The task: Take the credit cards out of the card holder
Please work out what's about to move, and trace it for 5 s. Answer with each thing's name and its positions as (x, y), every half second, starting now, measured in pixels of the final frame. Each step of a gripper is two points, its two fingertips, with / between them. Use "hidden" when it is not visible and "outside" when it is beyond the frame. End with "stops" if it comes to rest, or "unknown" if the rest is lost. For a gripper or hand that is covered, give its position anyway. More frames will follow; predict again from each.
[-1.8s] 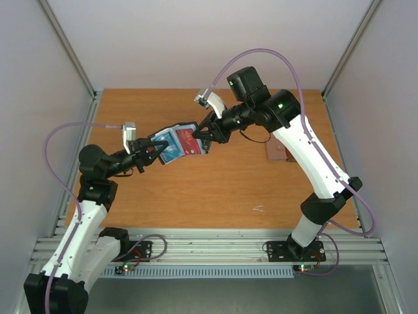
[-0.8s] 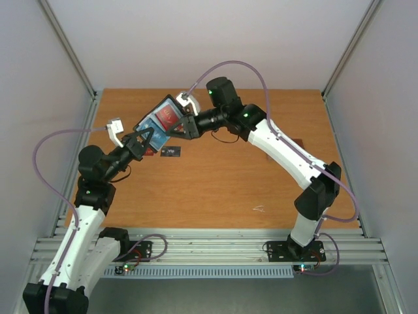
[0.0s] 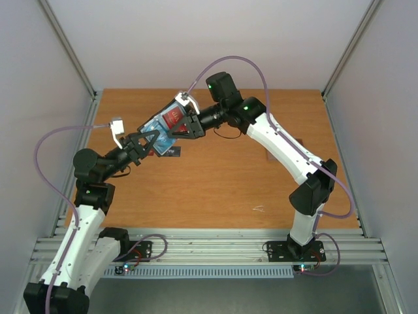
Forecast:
black card holder with clear sleeves: (165, 126) (166, 129) (165, 130) (163, 131) (165, 132) (168, 133) (168, 133) (167, 133) (167, 134) (164, 136) (148, 143)
blue credit card: (158, 135) (159, 138) (158, 139) (157, 139) (164, 137) (170, 136) (170, 136) (170, 136) (171, 136) (184, 123) (196, 113)
robot's left gripper: (157, 131)/(158, 131) (158, 133)/(159, 133) (158, 133)/(158, 134) (158, 132)/(158, 132) (158, 131)/(160, 134) (160, 134)/(161, 134) (160, 134)/(160, 134) (160, 133)/(160, 134) (160, 133)/(160, 134) (160, 134)/(160, 134) (141, 137)/(142, 137)
robot's right gripper: (168, 137)/(168, 134) (170, 138)/(170, 138) (169, 139)/(169, 138) (166, 137)/(166, 137) (174, 136)/(174, 136) (181, 137)/(180, 134) (185, 143)/(185, 141) (186, 141)/(186, 140) (187, 139)/(187, 139) (198, 128)/(198, 128) (208, 118)/(208, 118)

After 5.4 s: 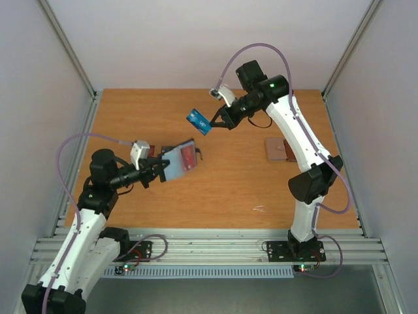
black card holder with clear sleeves: (179, 160) (204, 178) (200, 182) (192, 183) stops
blue credit card: (199, 122) (211, 131) (214, 135) (213, 136) (206, 135) (193, 134) (181, 140) (175, 146) (165, 154) hidden hidden
red credit card: (188, 158) (215, 179) (208, 182) (199, 182) stops
robot's left gripper: (168, 161)/(169, 161) (201, 174)/(201, 175) (194, 178)/(195, 178) (180, 179)/(181, 179) (148, 161)/(161, 160) (160, 144)/(169, 158) (177, 143)/(178, 146) (176, 145)/(176, 145) (169, 158)/(169, 158) (169, 149)/(169, 149) (187, 141)/(187, 141)
robot's right gripper: (210, 125)/(210, 125) (224, 134)/(224, 134) (227, 139)/(227, 139) (224, 137)/(224, 137) (221, 141)/(221, 141) (204, 134)/(204, 134) (191, 144)/(191, 144) (194, 144)/(200, 141) (223, 132)/(241, 121) (236, 124)/(254, 115) (238, 124)/(256, 117)

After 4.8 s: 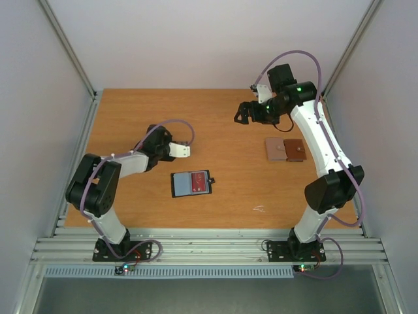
black card holder with clear sleeves: (191, 183) (191, 183) (191, 183) (191, 183) (191, 183) (191, 183) (191, 183) (190, 183) (189, 179) (188, 164) (189, 146)
red credit card: (199, 182) (199, 182) (199, 182) (199, 182) (199, 182) (199, 182) (198, 182) (197, 182) (195, 179) (196, 166) (198, 147)
robot's left gripper: (177, 143)/(177, 143) (192, 147)/(192, 147) (194, 147)/(194, 148) (196, 149)/(196, 158) (181, 138)/(191, 150) (159, 175)/(174, 174) (166, 186)/(179, 179) (172, 182)/(183, 176) (181, 182)/(181, 181) (181, 153)/(182, 153) (177, 146)/(177, 147)
robot's right gripper: (237, 124)/(255, 116) (244, 127)/(262, 119) (246, 127)/(264, 120) (246, 127)/(263, 119) (236, 144)/(249, 140) (206, 176)/(218, 173) (203, 185)/(213, 183) (199, 184)/(207, 183) (196, 184)/(204, 184) (213, 152)/(223, 148) (208, 142)/(206, 124)

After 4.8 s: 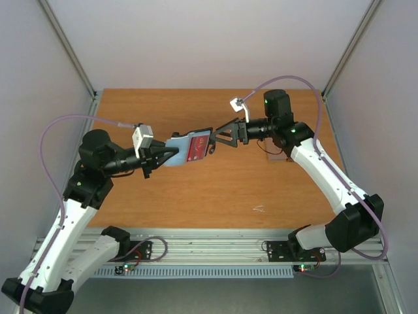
black card holder with clear sleeves: (189, 147) (188, 144) (186, 142) (185, 141) (186, 139) (201, 130) (188, 131) (175, 135) stops
red credit card: (198, 148) (197, 145) (197, 143) (197, 141) (196, 140) (209, 133) (196, 133) (186, 138) stops
robot's left gripper: (177, 147)/(177, 149) (175, 142)/(176, 143) (176, 143)/(176, 144) (175, 143)/(176, 145) (175, 140)/(175, 142) (145, 122)/(156, 124) (178, 136)/(180, 139) (178, 138)/(180, 142) (175, 137)/(178, 140) (176, 138)/(178, 143) (178, 135)/(180, 140)
robot's right gripper: (212, 142)/(215, 128) (215, 144)/(209, 124) (209, 149)/(204, 129) (204, 138)/(201, 119) (202, 133)/(202, 133) (214, 127)/(214, 127) (202, 128)/(202, 128) (190, 132)/(190, 132) (190, 135)/(190, 134) stops

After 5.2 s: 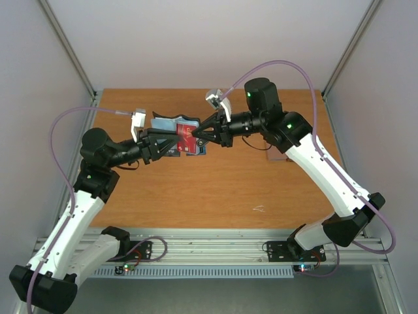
black card holder with clear sleeves: (176, 134) (176, 134) (176, 132) (177, 130) (178, 130) (181, 133) (180, 133) (181, 133) (186, 131) (192, 128) (201, 126)
robot's right gripper: (192, 134)/(192, 133) (193, 131)/(193, 131) (193, 131)/(193, 131) (192, 125)/(192, 125) (195, 129)/(195, 126) (198, 137)/(197, 133) (200, 136)/(200, 136) (200, 136)/(200, 136) (201, 135)/(201, 135) (210, 131)/(210, 131) (221, 127)/(221, 127)

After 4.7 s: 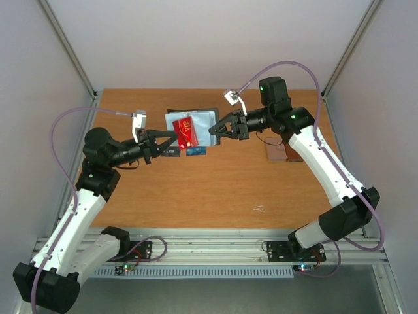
black card holder with clear sleeves: (193, 128) (207, 125) (211, 130) (216, 128) (219, 126) (219, 126) (219, 126) (219, 126) (219, 127) (219, 126) (219, 120)
red credit card: (185, 133) (178, 145) (153, 167) (147, 157) (144, 151) stops
robot's left gripper: (177, 135)/(177, 135) (171, 146)/(171, 146) (149, 168)/(149, 168) (145, 147)/(145, 147) (144, 149)/(144, 149) (142, 150)/(142, 150) (142, 148)/(142, 148) (143, 146)/(143, 146) (144, 144)/(144, 144) (148, 129)/(147, 140) (149, 75)/(164, 97)
robot's right gripper: (210, 131)/(210, 131) (222, 129)/(222, 129) (225, 133)/(225, 133) (231, 131)/(231, 131) (232, 129)/(232, 129) (232, 129)/(232, 129) (232, 129)/(232, 129) (232, 129)/(232, 129) (232, 129)/(232, 129) (232, 130)/(232, 130) (233, 125)/(233, 125)

